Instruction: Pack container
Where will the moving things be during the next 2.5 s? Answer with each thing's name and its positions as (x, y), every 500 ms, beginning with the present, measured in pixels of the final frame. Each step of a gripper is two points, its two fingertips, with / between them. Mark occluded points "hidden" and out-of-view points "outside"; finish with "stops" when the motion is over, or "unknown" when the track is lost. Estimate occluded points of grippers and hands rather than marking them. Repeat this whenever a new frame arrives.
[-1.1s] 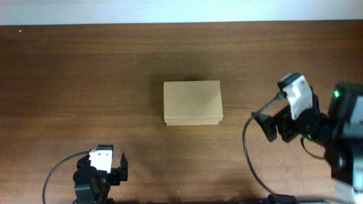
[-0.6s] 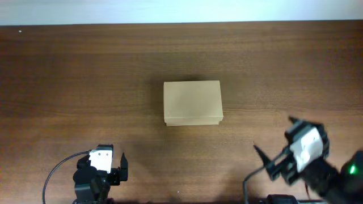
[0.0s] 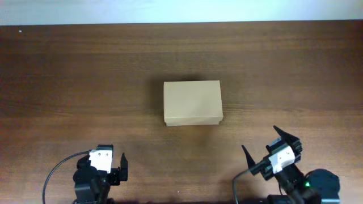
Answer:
robot's right gripper: (244, 145)/(273, 127) (251, 135)/(281, 127) (253, 135)/(282, 131) stops

